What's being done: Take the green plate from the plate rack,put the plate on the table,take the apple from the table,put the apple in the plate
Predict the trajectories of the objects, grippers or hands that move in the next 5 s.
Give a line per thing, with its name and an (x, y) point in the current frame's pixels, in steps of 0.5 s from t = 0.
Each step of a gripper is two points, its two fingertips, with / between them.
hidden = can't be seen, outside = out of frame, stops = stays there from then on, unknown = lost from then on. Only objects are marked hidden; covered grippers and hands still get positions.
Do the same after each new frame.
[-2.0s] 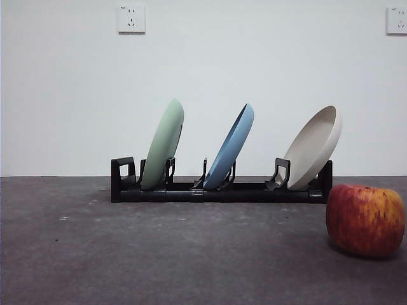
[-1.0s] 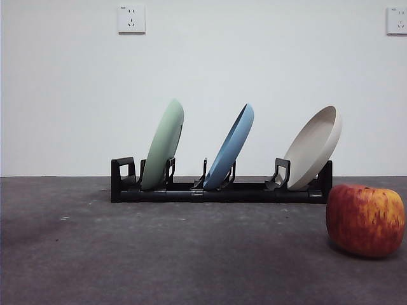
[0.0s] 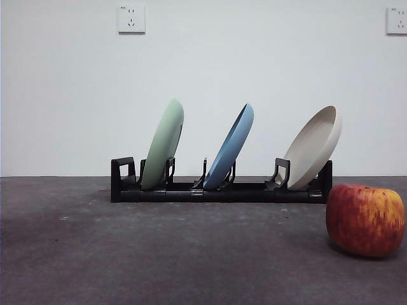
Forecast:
green plate: (163, 145) (163, 145) (163, 145) (163, 145) (163, 145) (162, 142) (159, 100) (148, 59) (162, 128) (191, 203) (201, 224)
left gripper: outside (23, 8)/(41, 0) (118, 37)/(148, 17) (158, 105)/(191, 89) (160, 126)/(190, 118) (167, 119)/(180, 117) (165, 71)/(171, 72) (160, 29)/(166, 32) (172, 115)/(175, 123) (198, 201)/(200, 212) (208, 220)/(215, 243)

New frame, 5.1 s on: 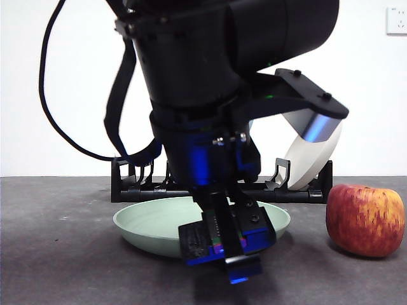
red-yellow apple: (365, 220) (365, 220) (365, 220) (364, 221) (349, 205) (280, 137) (225, 193) (215, 204) stops
left gripper: (209, 222)/(218, 248) (233, 63)/(259, 75) outside outside outside outside outside outside outside outside outside
right gripper: outside (396, 50)/(406, 60) (348, 168)/(402, 176) (333, 215)/(396, 210) (322, 198)/(379, 193) (255, 130)/(309, 128) (201, 190)/(252, 184) (185, 190)/(243, 190) outside outside outside

